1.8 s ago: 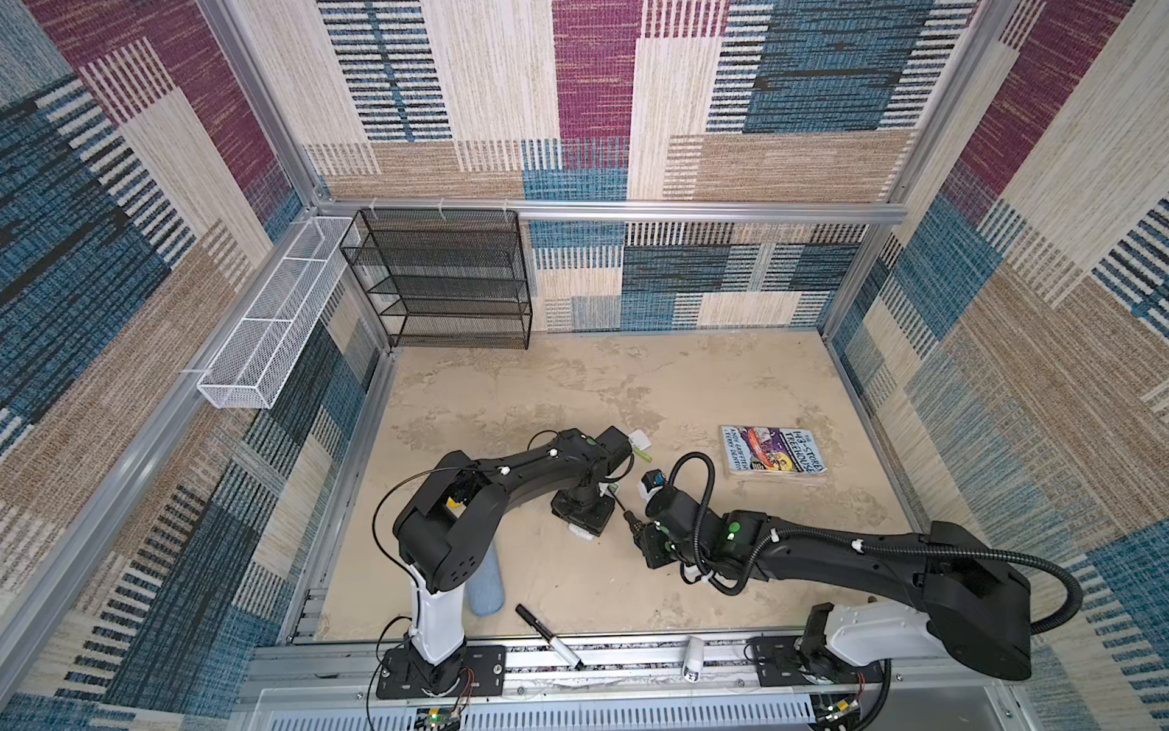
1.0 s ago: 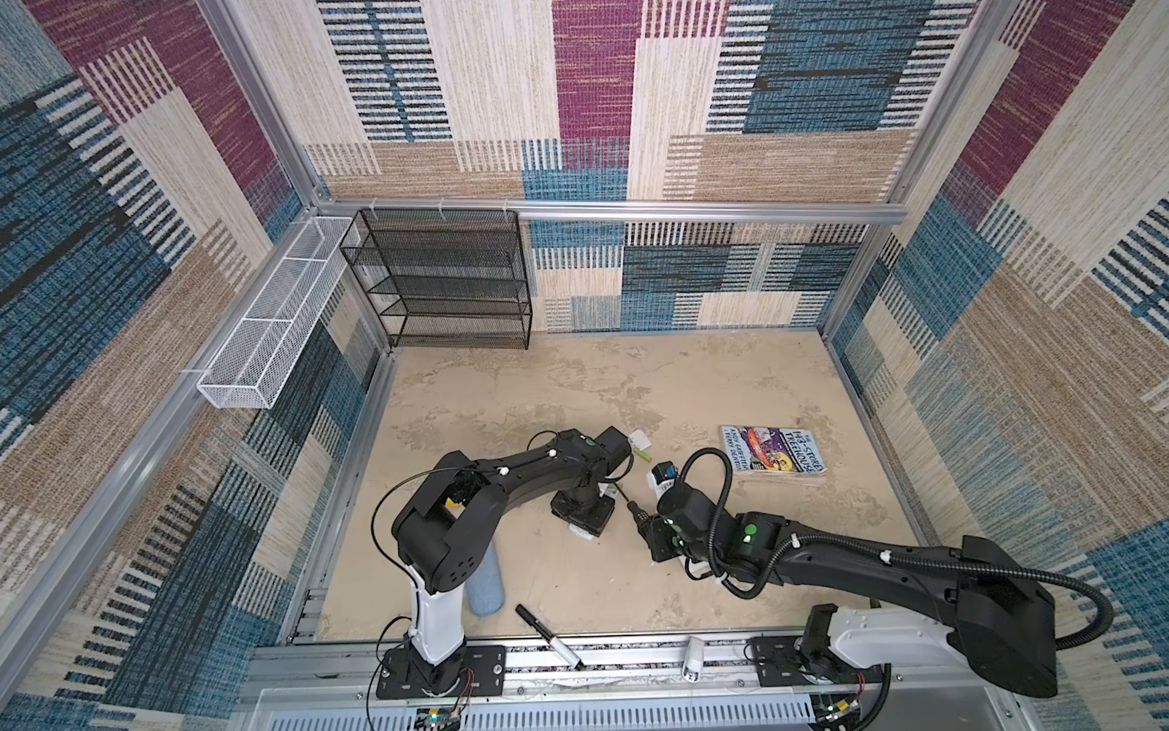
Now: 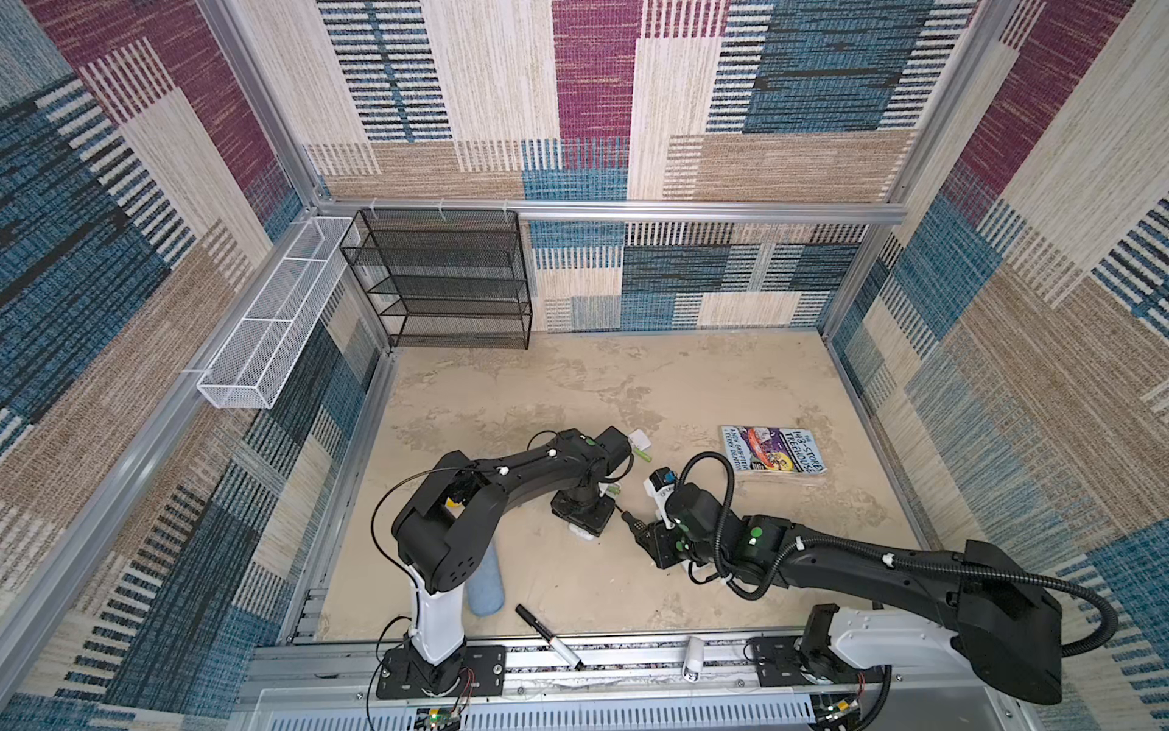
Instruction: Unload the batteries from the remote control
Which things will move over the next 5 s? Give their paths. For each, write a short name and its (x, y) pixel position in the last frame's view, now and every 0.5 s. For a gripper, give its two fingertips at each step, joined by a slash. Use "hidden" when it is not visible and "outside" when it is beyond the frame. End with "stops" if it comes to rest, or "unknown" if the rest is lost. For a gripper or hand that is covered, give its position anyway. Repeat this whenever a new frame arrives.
white remote with green batteries: (594, 512) (595, 512) (595, 510) (595, 508) (595, 506) (599, 507) (602, 508) (593, 502) (580, 495) (566, 481) (553, 464)
black and yellow screwdriver: (637, 528) (641, 523) (643, 521) (648, 514) (643, 514) (646, 513) (650, 512) (663, 504) (678, 493) (691, 485) (700, 480)
robot's left gripper: (574, 521)/(598, 534) (575, 520)/(599, 533) (576, 518)/(599, 532) (575, 517)/(598, 530) (575, 517)/(598, 530) (580, 520)/(603, 532) (583, 520)/(606, 531) (582, 520)/(605, 530) (560, 511)/(584, 520) (541, 492)/(565, 496) (528, 475)/(560, 481)
robot's right gripper: (637, 538)/(647, 535) (644, 539)/(654, 536) (646, 536)/(657, 533) (655, 534)/(665, 531) (645, 530)/(655, 526) (655, 539)/(665, 537) (657, 535)/(666, 533) (660, 534)/(670, 533) (665, 518)/(675, 517) (700, 505)/(711, 507) (698, 503)/(712, 505)

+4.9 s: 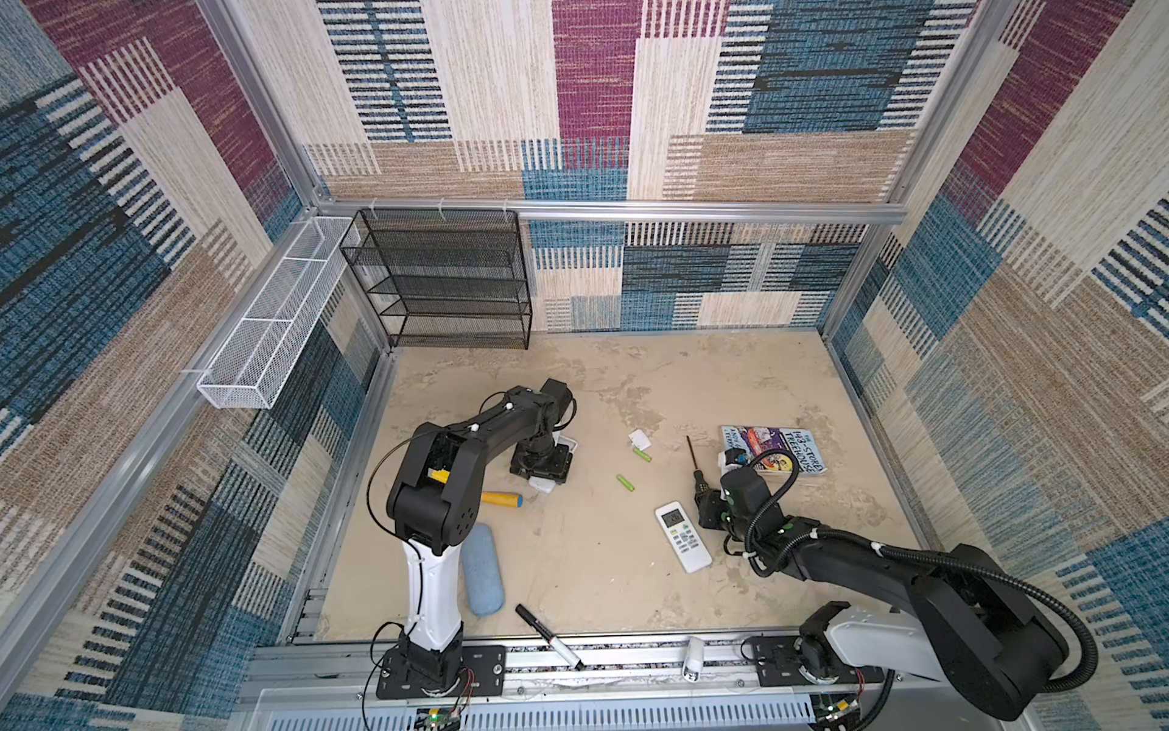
white remote with yellow batteries: (683, 535) (683, 535) (683, 535) (683, 535) (683, 535) (683, 535) (677, 535) (657, 531) (629, 510) (613, 487) (617, 469)
robot's left gripper: (530, 477)/(560, 483) (524, 462)/(567, 469) (546, 461)/(590, 464) (581, 492)/(629, 489) (640, 511)/(688, 505) (653, 529)/(696, 518) (656, 527)/(683, 520) (638, 513)/(665, 508) (608, 490)/(635, 489) (596, 461)/(621, 456) (601, 442)/(627, 435)
robot's right gripper: (697, 498)/(708, 500) (690, 497)/(720, 502) (684, 472)/(727, 479) (714, 439)/(761, 452) (738, 435)/(785, 449) (739, 435)/(785, 448) (739, 433)/(786, 446) (736, 436)/(782, 447) (712, 439)/(752, 439) (670, 465)/(688, 456) (636, 475)/(648, 467)

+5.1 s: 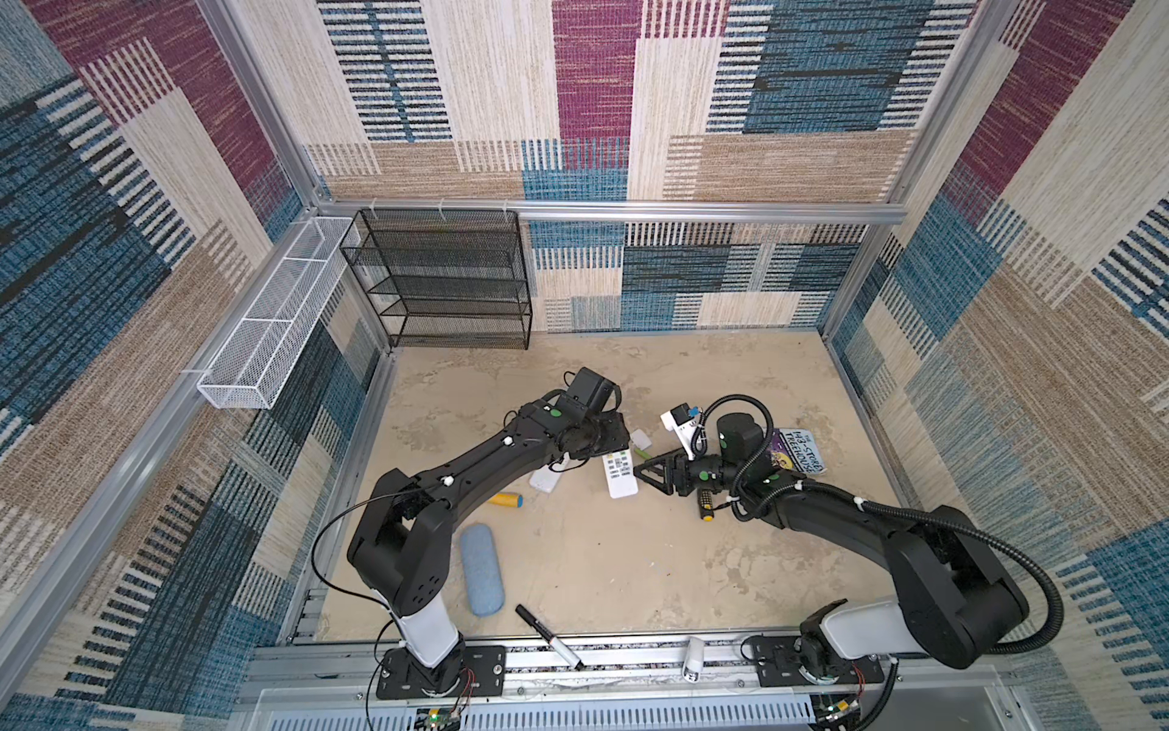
white remote with yellow batteries: (617, 466) (618, 462) (619, 459) (631, 447) (645, 437) (638, 433) (633, 429) (632, 425) (632, 423) (630, 421) (621, 420)
robot's left gripper: (603, 443)/(628, 436) (608, 436)/(632, 429) (602, 435)/(632, 426) (566, 426)/(606, 406) (571, 433)/(606, 407) (598, 418)/(623, 396) (611, 419)/(629, 403) (612, 425)/(625, 413) (617, 425)/(627, 416) (622, 423)/(627, 417) (613, 415)/(618, 410)
robot's right gripper: (634, 471)/(644, 465) (624, 467)/(629, 464) (621, 462)/(624, 460) (634, 456)/(639, 451) (651, 442)/(657, 436) (646, 434)/(652, 429) (641, 434)/(645, 429) (642, 431)/(646, 426) (640, 430)/(644, 424) (639, 431)/(646, 423) (636, 440)/(664, 412)

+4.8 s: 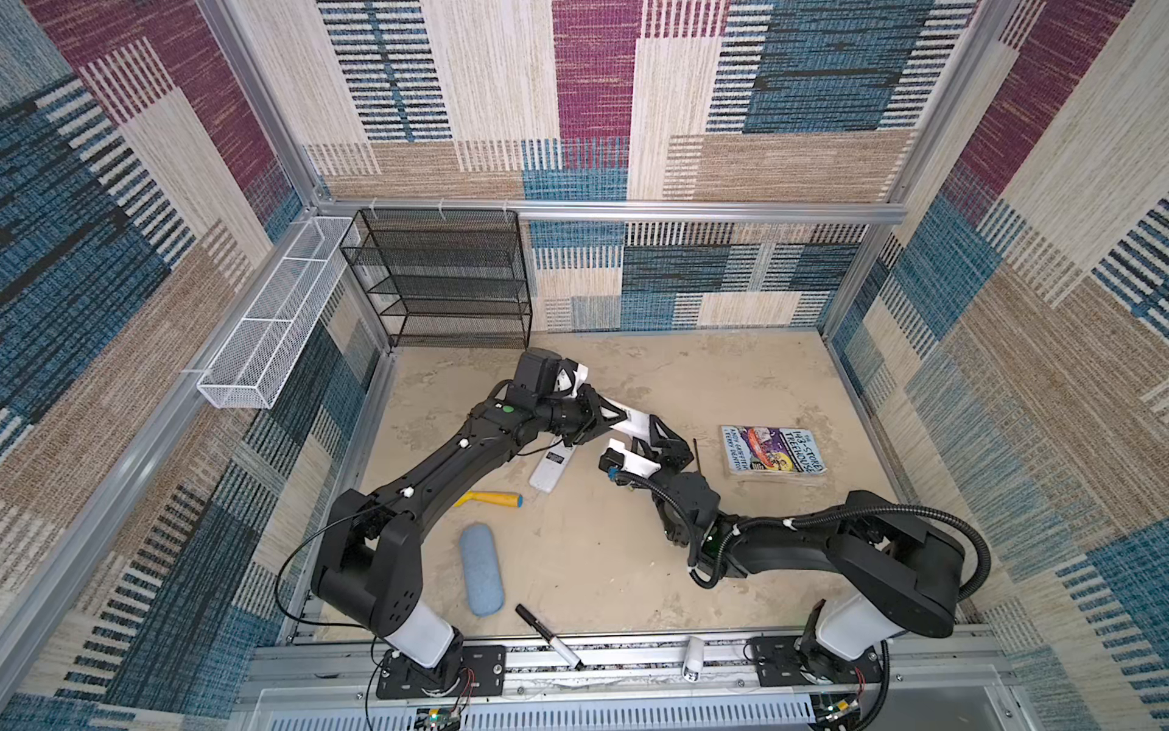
robot's left gripper: (620, 421)/(625, 415) (599, 416)/(604, 411) (591, 434)/(596, 430) (599, 422)/(603, 420) (602, 418)/(605, 415) stops
robot's right gripper: (637, 433)/(653, 416) (635, 451)/(671, 420) (661, 440)/(690, 433) (657, 427)/(671, 425) (648, 416)/(656, 416) (636, 416)/(643, 416) (637, 418)/(643, 418) (640, 416)/(646, 417) (631, 416)/(635, 416) (640, 413)/(644, 414) (642, 412)/(645, 412)

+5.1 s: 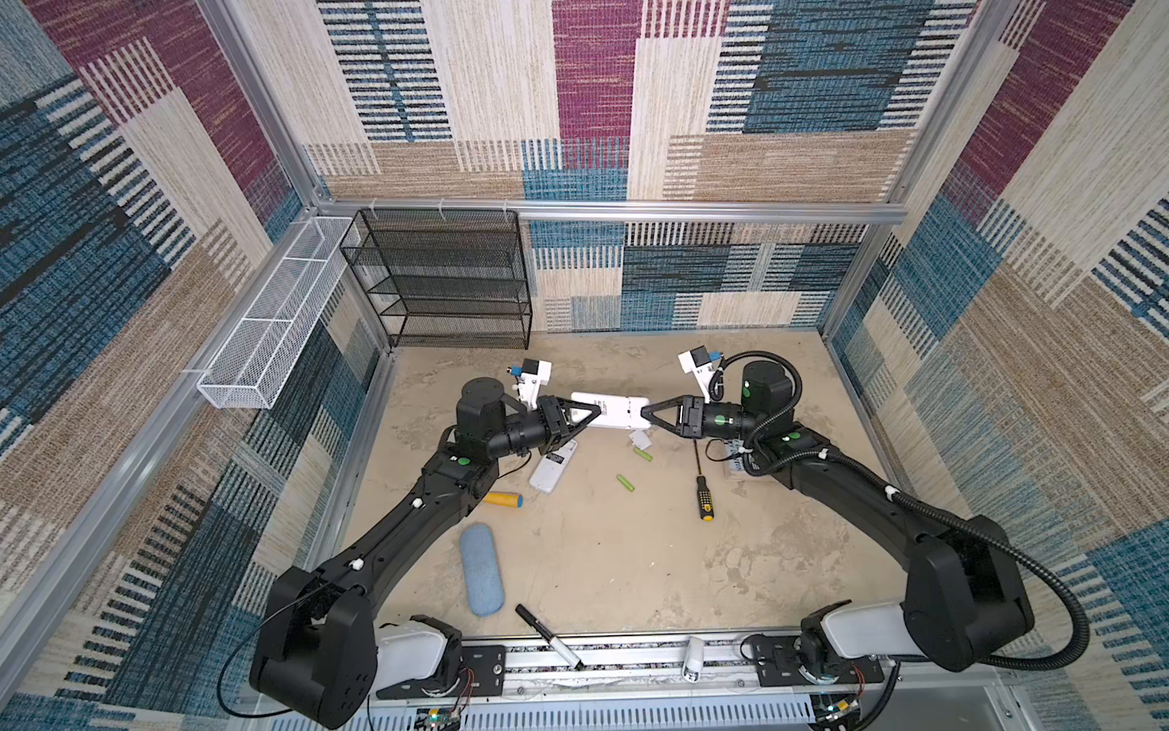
white remote with yellow batteries: (610, 411) (610, 413) (609, 414) (608, 415) (601, 422) (594, 429) (583, 440) (579, 447) (577, 451) stops
white battery cover: (637, 413) (637, 415) (637, 415) (637, 415) (647, 425) (656, 435) (663, 474) stops
robot's left gripper: (597, 414)/(599, 410) (597, 416)/(600, 412) (596, 417)/(599, 413) (596, 418)/(599, 414) (594, 419)/(597, 415) (583, 430)/(587, 426) (574, 443)/(579, 439) (571, 448)/(576, 444) (570, 453)/(575, 449) stops
robot's right gripper: (642, 412)/(645, 413) (643, 412)/(645, 412) (636, 414)/(638, 414) (634, 413)/(635, 414) (637, 412)/(638, 412) (653, 433)/(654, 433) (658, 474)/(660, 475) (658, 480)/(660, 480) (657, 476)/(668, 478) (661, 469)/(676, 469) (655, 457)/(671, 444)

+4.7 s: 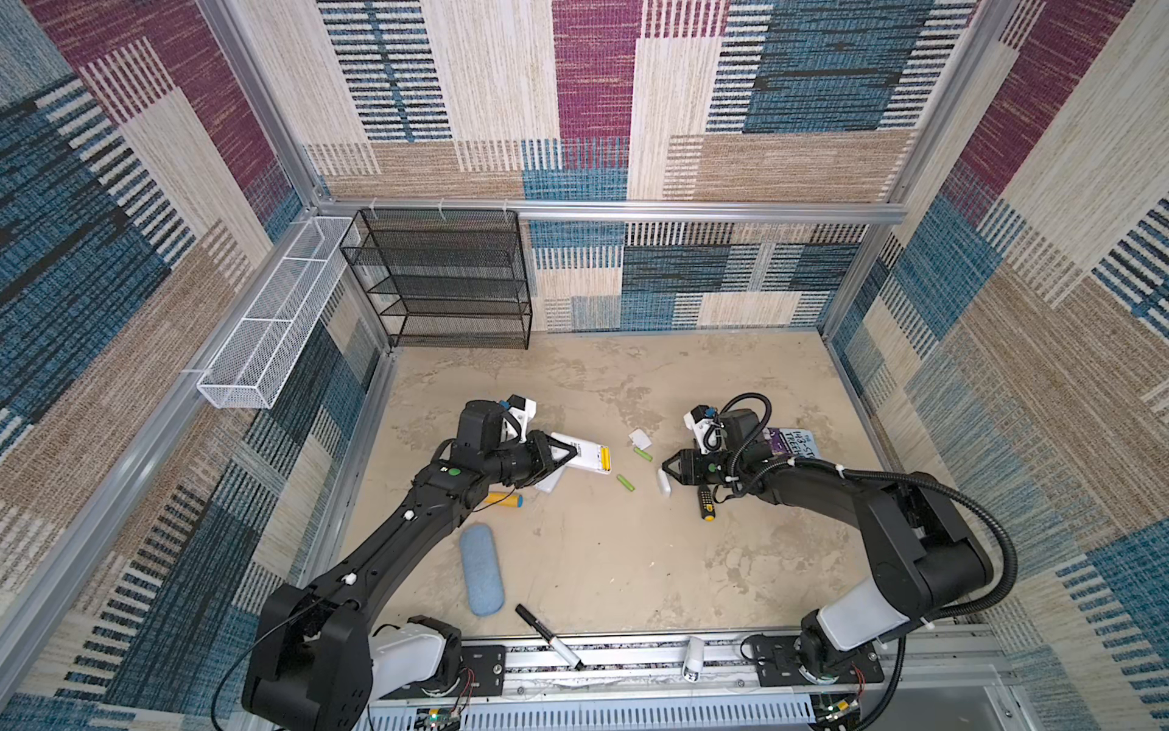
white remote with yellow batteries: (577, 453) (583, 459) (584, 460) (584, 460) (586, 461) (597, 474) (615, 501) (608, 512) stops
robot's left gripper: (570, 454)/(575, 450) (574, 458)/(580, 455) (575, 461)/(580, 459) (575, 464)/(580, 461) (574, 464)/(580, 461) (547, 462)/(575, 450) (506, 466)/(541, 452) (507, 471)/(542, 458) stops
robot's right gripper: (663, 466)/(678, 465) (643, 469)/(656, 441) (598, 476)/(606, 436) (580, 480)/(585, 444) (580, 477)/(583, 451) (595, 497)/(601, 471) (608, 520)/(615, 496) (605, 530)/(610, 506) (597, 526)/(602, 499) (598, 527)/(604, 496) (616, 523)/(624, 489)

